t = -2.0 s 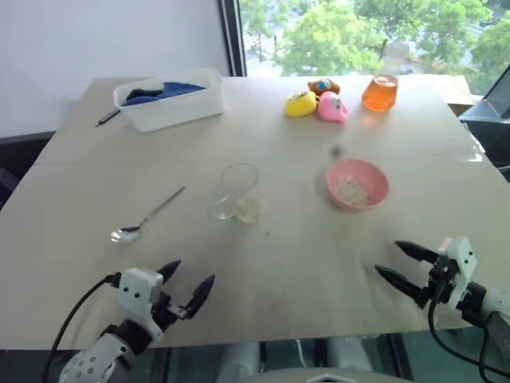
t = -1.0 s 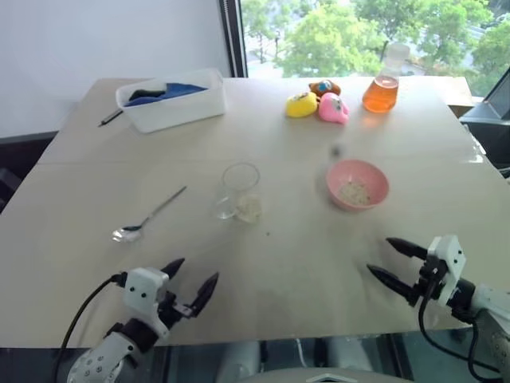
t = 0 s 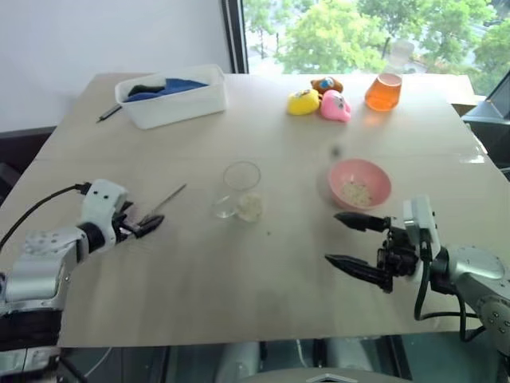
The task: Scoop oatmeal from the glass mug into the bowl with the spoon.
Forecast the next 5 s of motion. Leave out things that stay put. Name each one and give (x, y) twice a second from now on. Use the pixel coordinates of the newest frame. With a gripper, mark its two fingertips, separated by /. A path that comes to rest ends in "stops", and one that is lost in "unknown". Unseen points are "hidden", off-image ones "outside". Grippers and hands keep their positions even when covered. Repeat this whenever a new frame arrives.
metal spoon: (147, 218) (139, 225) (149, 256) (208, 294) (250, 264) (280, 243) (283, 240) (284, 236) (289, 231) (287, 229) (286, 227)
glass mug: (239, 194) (233, 195) (227, 196) (235, 193) (232, 193) (231, 193) (231, 193) (231, 193) (229, 193) stops
left gripper: (134, 202)/(165, 215) (152, 211)/(164, 219) (162, 244)/(166, 248) (223, 279)/(227, 285) (261, 251)/(264, 256) (289, 233)/(292, 236) (295, 227)/(298, 232) (292, 223)/(299, 231) (216, 221)/(237, 237) (184, 197)/(210, 207) (187, 191)/(210, 200)
right gripper: (334, 215)/(324, 256) (331, 215)/(322, 255) (332, 216)/(321, 253) (336, 219)/(322, 242) (320, 214)/(312, 224) (302, 209)/(298, 211) (298, 199)/(294, 201) (304, 196)/(300, 198) (311, 191)/(308, 194) (309, 188)/(307, 191) (308, 188)/(306, 190)

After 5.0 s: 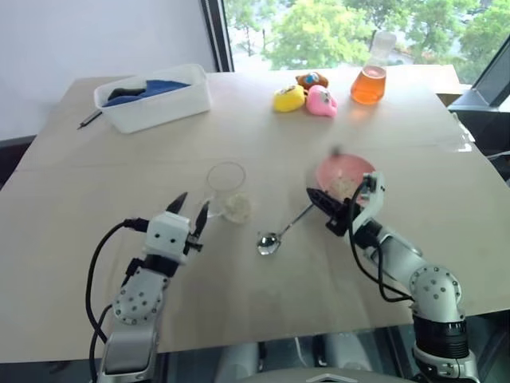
metal spoon: (286, 227) (285, 227) (293, 186) (276, 139) (269, 153) (266, 176) (270, 177) (282, 166) (307, 144) (327, 125) (337, 120)
glass mug: (226, 193) (218, 211) (228, 202) (236, 200) (246, 197) (253, 194) (257, 186) (265, 177) (278, 173) (287, 167) (288, 165)
left gripper: (187, 191)/(210, 200) (198, 186)/(204, 191) (207, 179)/(213, 184) (221, 173)/(225, 178) (230, 169)/(234, 174) (236, 165)/(240, 171) (240, 156)/(244, 162) (248, 147)/(251, 152) (260, 142)/(263, 148) (265, 139)/(268, 144) (265, 135)/(269, 142)
right gripper: (308, 188)/(306, 190) (308, 188)/(305, 190) (316, 143)/(314, 145) (296, 78)/(293, 80) (277, 97)/(274, 100) (264, 132)/(261, 135) (273, 134)/(269, 137) (296, 120)/(293, 123) (331, 99)/(328, 102) (359, 84)/(356, 87) (376, 85)/(374, 89)

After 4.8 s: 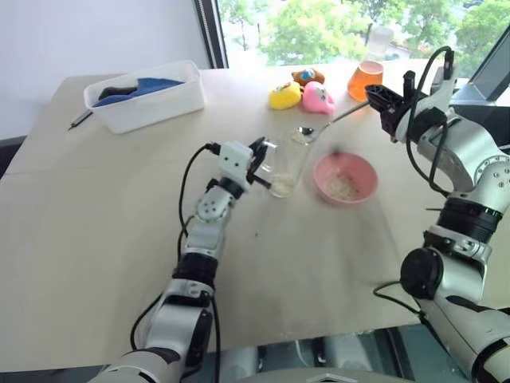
metal spoon: (331, 122) (346, 117) (354, 132) (361, 146) (370, 153) (357, 128) (308, 135) (280, 166) (273, 174) (265, 177) (265, 179)
glass mug: (288, 166) (288, 164) (288, 164) (288, 164) (288, 165) (287, 167) (280, 169) (270, 177) (265, 182) (260, 185) (259, 186)
left gripper: (265, 136)/(269, 143) (265, 133)/(269, 140) (266, 133)/(269, 140) (266, 133)/(270, 140) (267, 134)/(270, 141) (266, 136)/(270, 143) (261, 137)/(265, 145) (248, 148)/(252, 154) (240, 156)/(244, 162) (233, 164)/(244, 175) (223, 169)/(240, 183)
right gripper: (367, 85)/(365, 88) (390, 85)/(387, 90) (383, 95)/(381, 100) (377, 105)/(375, 109) (378, 109)/(376, 112) (382, 80)/(379, 83) (330, 81)/(326, 84) (334, 79)/(331, 82) (352, 65)/(349, 68) (345, 67)/(342, 70) (347, 81)/(344, 85)

